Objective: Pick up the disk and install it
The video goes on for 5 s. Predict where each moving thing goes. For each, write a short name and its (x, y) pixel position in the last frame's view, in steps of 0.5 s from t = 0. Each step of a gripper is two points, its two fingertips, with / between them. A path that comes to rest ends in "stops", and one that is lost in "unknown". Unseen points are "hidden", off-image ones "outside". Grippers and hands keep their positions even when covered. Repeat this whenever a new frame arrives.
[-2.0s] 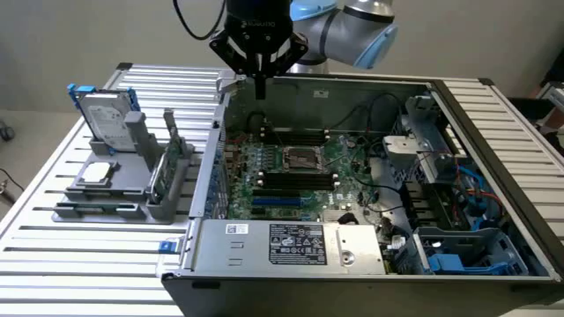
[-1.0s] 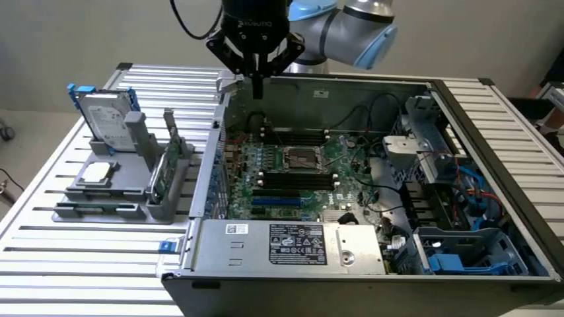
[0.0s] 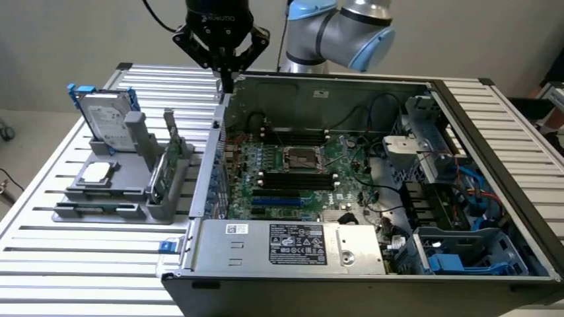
gripper: (231, 94)/(231, 94) (217, 91)/(217, 91) (204, 89)/(204, 89) (191, 87)/(191, 87) (179, 86)/(179, 86) (167, 84)/(167, 84) (155, 83)/(155, 83) (143, 83)/(143, 83) (131, 82)/(130, 82) (119, 82)/(118, 82) (107, 81)/(107, 81)

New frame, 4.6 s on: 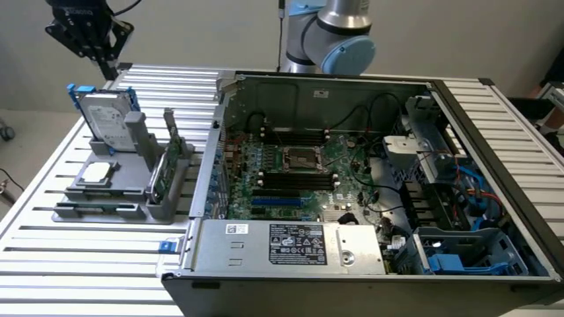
gripper: (117, 81)/(116, 81) (105, 81)/(104, 81) (93, 79)/(93, 79) stops

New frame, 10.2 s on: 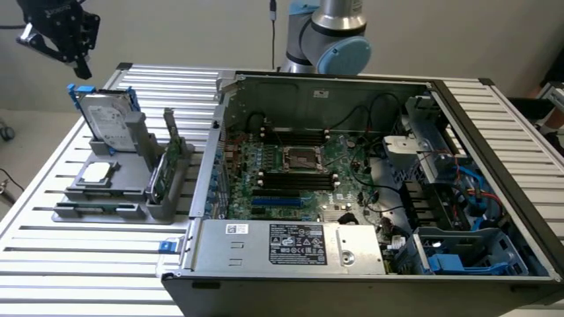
gripper: (88, 81)/(88, 81) (88, 81)/(88, 81) (89, 82)/(88, 82) (89, 82)/(89, 82) (89, 82)/(89, 83) (88, 82)/(87, 83) (90, 79)/(84, 86) (89, 79)/(80, 91) (90, 83)/(81, 95) (92, 87)/(83, 99) (94, 91)/(86, 103)

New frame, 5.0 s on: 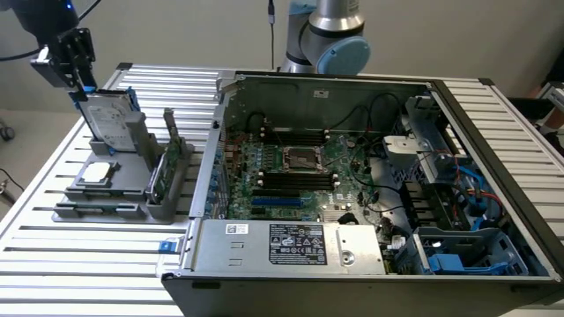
gripper: (94, 91)/(86, 103) (95, 95)/(88, 107) (97, 98)/(90, 111) (99, 101)/(92, 113) stops

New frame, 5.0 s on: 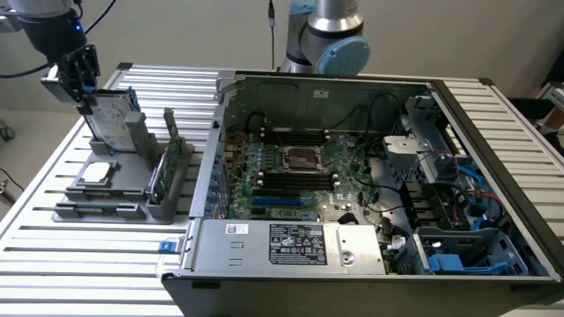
hard drive in blue caddy: (111, 120) (111, 120) (111, 120) (111, 120) (111, 120) (111, 119) (111, 119) (110, 119) (110, 118) (108, 113) (105, 104)
gripper: (98, 104)/(91, 116) (98, 104)/(91, 116) (97, 106)/(92, 115) (97, 107)/(92, 115) (97, 107)/(92, 115) (97, 107)/(92, 115) (97, 107)/(92, 115) (97, 107)/(92, 115) (96, 106)/(92, 114) (95, 103)/(90, 110) (90, 94)/(85, 101)

